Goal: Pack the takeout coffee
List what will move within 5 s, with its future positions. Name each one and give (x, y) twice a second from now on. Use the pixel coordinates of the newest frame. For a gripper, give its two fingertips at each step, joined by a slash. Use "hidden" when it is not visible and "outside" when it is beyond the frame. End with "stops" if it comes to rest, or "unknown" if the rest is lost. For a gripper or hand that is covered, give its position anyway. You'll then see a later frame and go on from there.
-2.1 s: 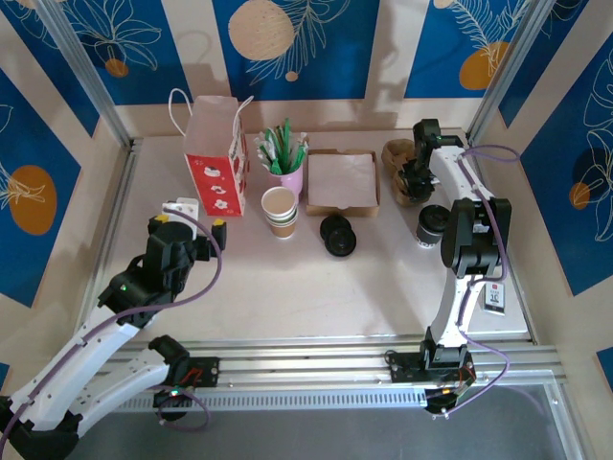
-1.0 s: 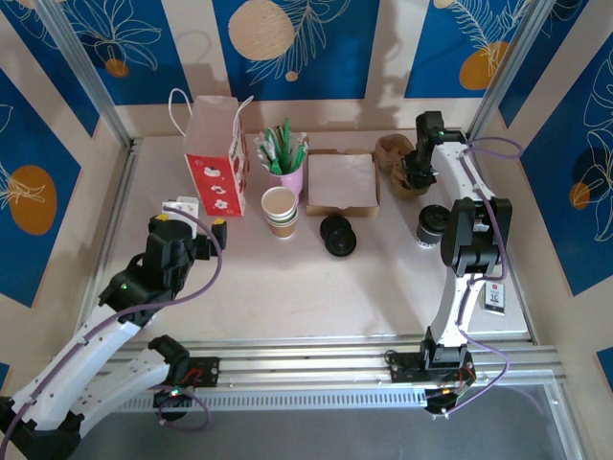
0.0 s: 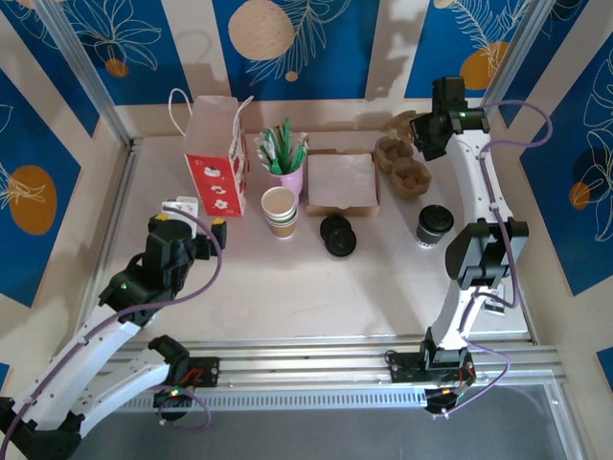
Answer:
brown pulp cup carrier: (419, 133) (395, 182) (372, 231) (366, 268) (378, 280) stops
red and white paper bag: (216, 155) (216, 155) (216, 155) (216, 155) (216, 155) (216, 155) (216, 155) (216, 155) (215, 155) (201, 148) (185, 141)
robot's left gripper: (173, 216)/(215, 220) (170, 217)/(213, 220) (162, 217)/(206, 217) (159, 214)/(203, 212) (152, 189)/(199, 187) (144, 157)/(191, 153) (152, 132)/(190, 123) (167, 141)/(193, 136) (176, 140)/(187, 137) (177, 139)/(177, 139) (138, 133)/(139, 133)
robot's right gripper: (420, 142)/(420, 142) (397, 139)/(397, 139) (371, 237)/(372, 237) (397, 297)/(397, 297) (407, 299)/(411, 305) (406, 280)/(422, 297) (396, 279)/(418, 293) (389, 286)/(413, 297) (382, 290)/(407, 298) (381, 290)/(407, 296) (382, 284)/(408, 288)

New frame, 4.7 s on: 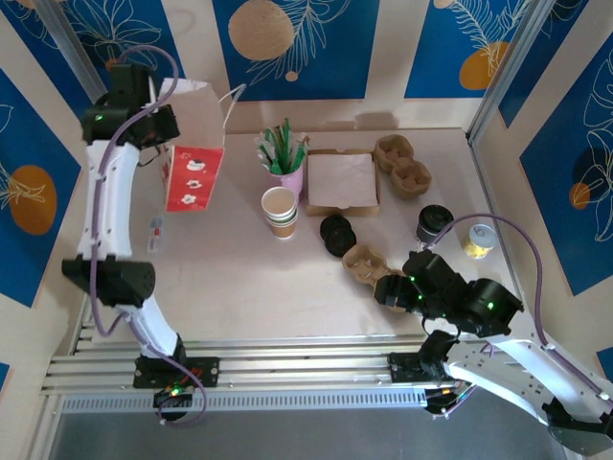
red and white paper bag: (192, 144) (181, 140) (261, 259) (269, 274) (286, 271) (289, 272) (288, 269) (286, 266) (281, 261) (276, 254) (276, 254)
robot's left gripper: (163, 130)/(164, 130) (139, 157)/(140, 157) (202, 234)/(202, 234) (235, 245)/(235, 245) (250, 249)/(251, 250) (264, 246)/(264, 246) (261, 236)/(271, 250) (250, 214)/(270, 236) (247, 190)/(268, 212) (249, 178)/(276, 206) (198, 164)/(242, 189)
robot's right gripper: (380, 289)/(407, 295) (381, 279)/(409, 282) (386, 265)/(414, 269) (380, 262)/(410, 271) (373, 262)/(400, 273) (370, 267)/(395, 278) (369, 275)/(392, 284) (370, 276)/(389, 284) (373, 277)/(387, 283) (380, 278)/(391, 282) (390, 275)/(400, 278)

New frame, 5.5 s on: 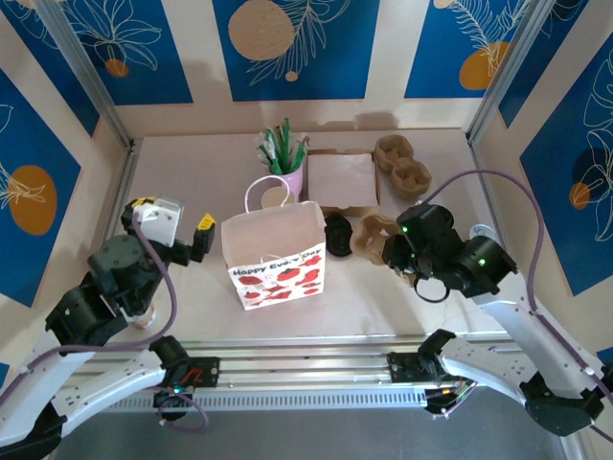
brown pulp cup carrier: (390, 251) (353, 223) (296, 213) (281, 223) (274, 236) (269, 239) (263, 241) (259, 243) (263, 245) (267, 248) (270, 249)
robot's left gripper: (160, 199)/(207, 214) (147, 220)/(194, 225) (146, 223)/(193, 228) stops
robot's right gripper: (390, 250)/(400, 252) (354, 225)/(364, 225) (297, 217)/(308, 214) (281, 226)/(291, 222) (274, 237)/(283, 232) (261, 235)/(270, 230) (264, 243)/(273, 238) (254, 240)/(263, 235) (265, 250)/(273, 246) (269, 255)/(278, 250) (267, 256)/(278, 250)

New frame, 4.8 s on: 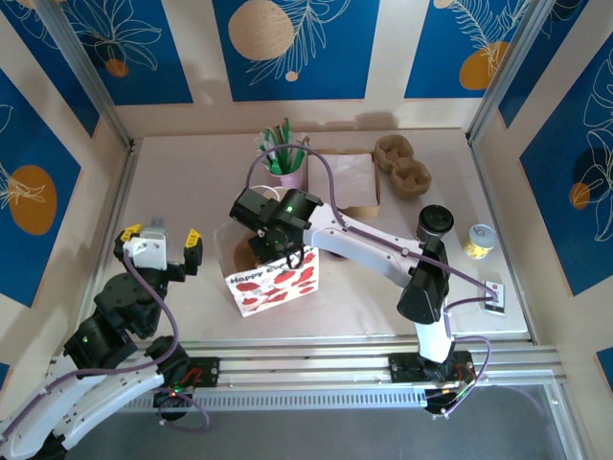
brown pulp cup carrier: (270, 249) hidden hidden hidden hidden (273, 271) (273, 269) (272, 265) (272, 263) (276, 265) (278, 267)
red and white paper bag: (269, 258) (269, 258) (269, 257) (269, 257) (269, 257) (270, 257) (270, 256) (271, 253) (272, 251) (276, 250) (278, 249)
robot's left gripper: (145, 225)/(192, 230) (145, 225)/(192, 230) (145, 225)/(192, 230) (172, 221)/(214, 233) (201, 241)/(233, 254) (208, 248)/(235, 258) (221, 245)/(233, 250) (227, 243)/(227, 243) (225, 239)/(226, 239) (232, 236)/(233, 236) (235, 233)/(236, 234)
robot's right gripper: (268, 256)/(278, 251) (265, 257)/(280, 249) (254, 245)/(279, 231) (291, 227)/(322, 212) (312, 228)/(342, 216) (307, 227)/(331, 217) (309, 223)/(327, 215) (303, 226)/(314, 222) (341, 211)/(380, 205) (419, 204)/(454, 222) (420, 211)/(450, 232)

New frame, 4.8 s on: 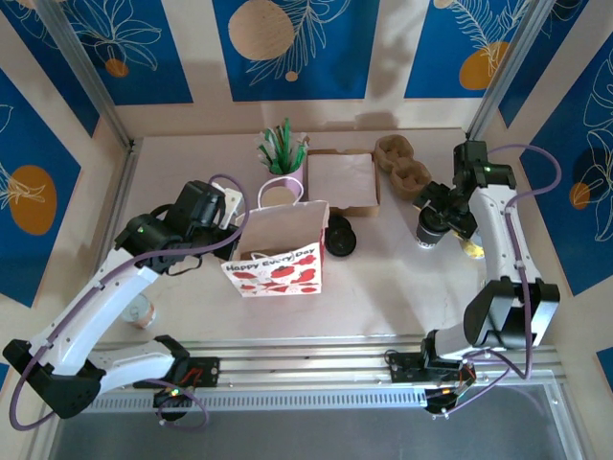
robot's left gripper: (234, 234)/(234, 234) (229, 232)/(241, 237) (217, 225)/(244, 236) (208, 221)/(240, 232) (207, 224)/(239, 234) (206, 224)/(238, 235) (203, 224)/(235, 234) (202, 225)/(234, 235) (200, 224)/(232, 234) stops
robot's right gripper: (422, 209)/(453, 230) (423, 214)/(453, 235) (422, 213)/(452, 233) (421, 214)/(451, 233) (419, 213)/(450, 231) (420, 213)/(451, 231) (421, 217)/(453, 234) (419, 223)/(451, 240) (421, 225)/(449, 240) (421, 219)/(452, 236) (419, 219)/(450, 235)

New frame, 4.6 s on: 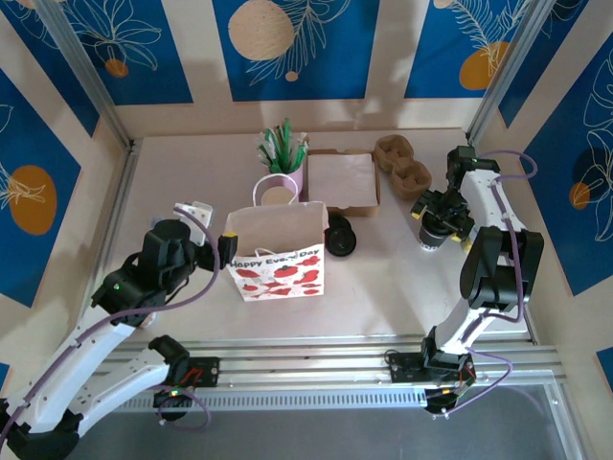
black lidded coffee cup: (436, 229) (434, 228) (433, 227) (428, 221) (407, 207) (378, 205) (339, 207) (305, 213) (295, 217) (291, 224) (291, 230)
robot's right gripper: (420, 218)/(452, 236) (418, 220)/(450, 235) (419, 222)/(449, 234) (414, 220)/(443, 230) (398, 210)/(429, 216) (376, 214)/(408, 212) (317, 224)/(347, 211) (295, 227)/(325, 212) (287, 231)/(314, 215) (284, 235)/(311, 218) (287, 245)/(312, 225)

